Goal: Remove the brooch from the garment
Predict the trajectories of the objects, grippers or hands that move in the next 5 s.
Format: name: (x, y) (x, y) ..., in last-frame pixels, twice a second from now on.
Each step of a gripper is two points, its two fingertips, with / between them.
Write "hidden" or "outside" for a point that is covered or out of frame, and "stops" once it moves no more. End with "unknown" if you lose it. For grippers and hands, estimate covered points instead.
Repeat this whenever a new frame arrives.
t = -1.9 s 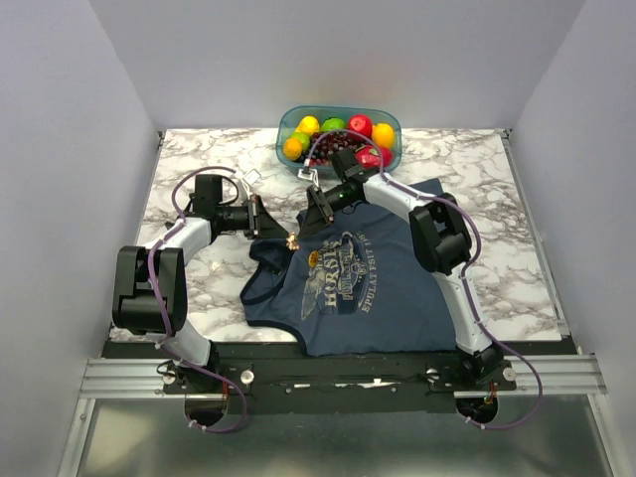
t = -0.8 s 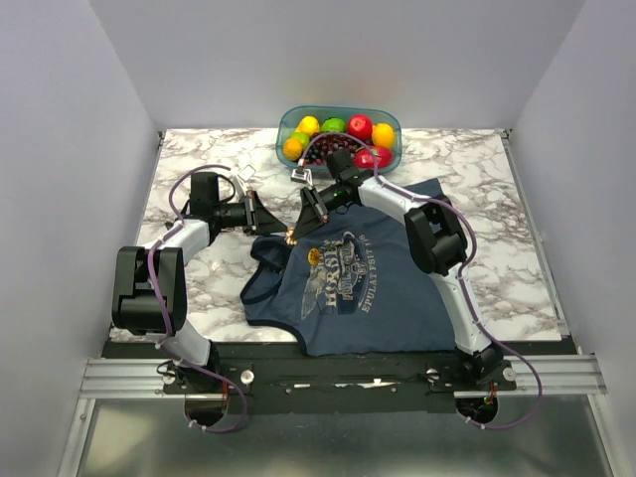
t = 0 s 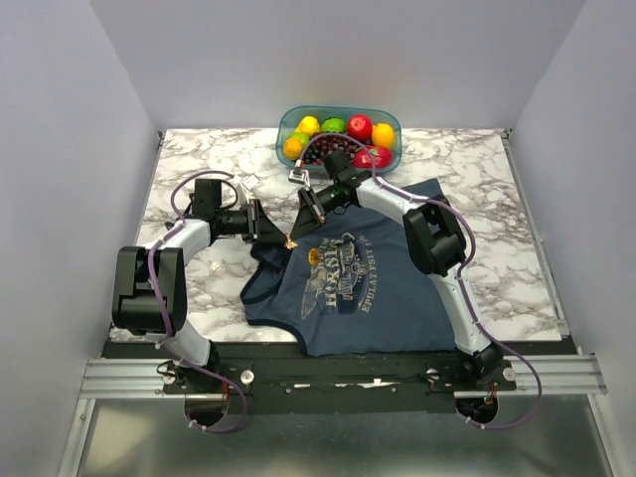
small gold leaf brooch: (290, 242) (292, 242) (293, 241) (293, 240) (293, 239) (290, 237) (286, 234) (279, 232) (272, 229) (262, 235) (248, 239)
navy printed tank top: (360, 277) (360, 277) (360, 277) (360, 277) (360, 276) (361, 275) (362, 273) (357, 272) (348, 272) (343, 273) (341, 275)
round orange brooch: (314, 256) (314, 256) (315, 256) (315, 255) (315, 255) (314, 254) (312, 253) (304, 252) (292, 250) (281, 256) (273, 258)
robot's left gripper: (287, 238)/(288, 237) (289, 239)/(289, 239) (290, 237)/(290, 237) (290, 236)/(290, 236) (290, 235)/(290, 235) (290, 234)/(290, 234) (283, 230)/(283, 230) (286, 225)/(286, 225) (264, 227)/(264, 227) (269, 244)/(269, 244) (248, 247)/(248, 247)
robot's right gripper: (290, 239)/(290, 239) (291, 233)/(292, 235) (296, 234)/(296, 236) (295, 234)/(296, 236) (294, 233)/(295, 235) (292, 233)/(294, 235) (312, 209)/(315, 208) (332, 200)/(338, 196) (355, 197)/(364, 192) (364, 221)/(377, 214) (378, 225)/(390, 223)

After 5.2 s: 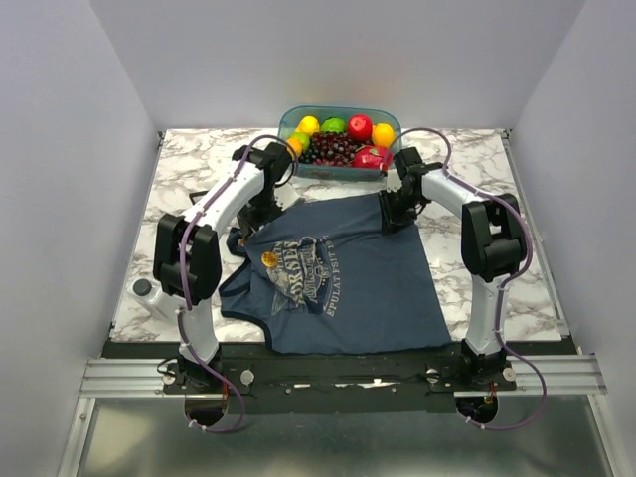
small gold leaf brooch: (242, 241) hidden hidden hidden hidden (240, 222) (243, 223) (252, 225) (267, 233) (281, 240) (286, 236)
navy printed tank top: (340, 276) (336, 275) (334, 273) (329, 272) (327, 273) (326, 273) (325, 273) (327, 273) (339, 268) (351, 263) (352, 263)
round orange brooch: (269, 259) (273, 250) (275, 245) (264, 243) (263, 241) (263, 241) (264, 243) (268, 246) (284, 247) (299, 248) (302, 247)
robot's left gripper: (247, 238)/(247, 238) (257, 231)/(257, 231) (254, 232)/(254, 232) (235, 230)/(235, 230) (243, 225)/(243, 225) (240, 218)/(240, 218) (239, 218)/(239, 218) (255, 221)/(255, 221) (275, 209)/(275, 209) (282, 235)/(282, 235) (283, 228)/(283, 228)
robot's right gripper: (385, 233)/(392, 232) (417, 241)/(420, 241) (411, 242)/(415, 242) (411, 242)/(415, 242) (373, 220)/(386, 215) (359, 224)/(365, 207) (363, 218)/(364, 201) (396, 227)/(396, 218) (419, 202)/(421, 192) (332, 191)/(335, 170) (302, 221)/(301, 210)

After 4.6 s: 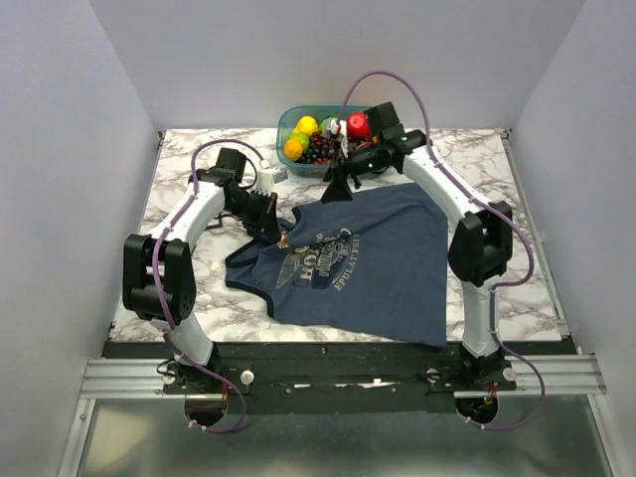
small gold leaf brooch: (283, 241) (287, 235) (290, 232) (291, 232) (291, 232) (291, 232) (290, 232) (289, 232) (287, 232) stops
robot's left gripper: (283, 237)/(283, 237) (284, 228)/(284, 228) (289, 227)/(289, 227) (290, 225)/(290, 225) (290, 227)/(290, 227) (290, 227)/(290, 227) (290, 228)/(290, 228) (289, 227)/(289, 227) (285, 228)/(285, 228) (276, 223)/(276, 223) (289, 222)/(289, 222)
robot's right gripper: (322, 200)/(324, 182) (297, 220)/(296, 210) (292, 226)/(292, 222) (292, 226)/(292, 224) (294, 228)/(293, 228) (294, 229)/(293, 229) (293, 231)/(293, 231) (290, 230)/(290, 230) (292, 232)/(292, 232) (309, 210)/(311, 207) (303, 215)/(304, 211)

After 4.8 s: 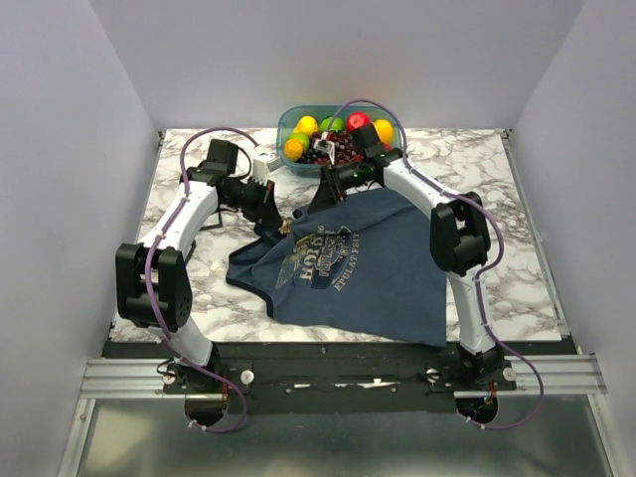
robot's left gripper: (284, 223)/(284, 223) (291, 223)/(291, 223) (292, 222)/(292, 222) (291, 222)/(291, 222) (288, 222)/(288, 222) (290, 226)/(290, 226) (292, 228)/(292, 228) stops
robot's right gripper: (307, 212)/(309, 208) (296, 225)/(295, 222) (294, 223)/(293, 222) (293, 225)/(293, 224) (289, 228)/(292, 227) (291, 232)/(293, 229) (302, 235)/(302, 231) (301, 232)/(301, 230) stops

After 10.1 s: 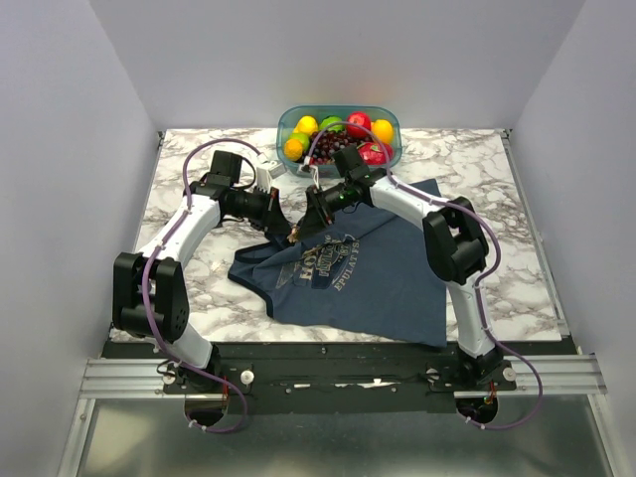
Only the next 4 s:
navy printed tank top: (353, 264) (353, 264) (353, 264) (353, 264) (353, 264) (351, 266) (349, 268) (343, 270) (322, 263)
round orange brooch: (309, 252) (309, 252) (308, 251) (308, 252) (308, 253) (301, 246) (293, 238) hidden (256, 206)
robot's left gripper: (294, 230)/(294, 230) (292, 230)/(292, 230) (292, 230)/(292, 230) (291, 231)/(291, 231) (290, 230)/(290, 230) (276, 225)/(276, 225) (273, 220)/(273, 220) (254, 234)/(254, 234) (231, 199)/(231, 199)
robot's right gripper: (297, 237)/(298, 234) (294, 236)/(296, 235) (291, 238)/(293, 238) (291, 238)/(293, 238) (288, 241)/(290, 239) (307, 228)/(311, 223) (333, 247)/(341, 239) stops

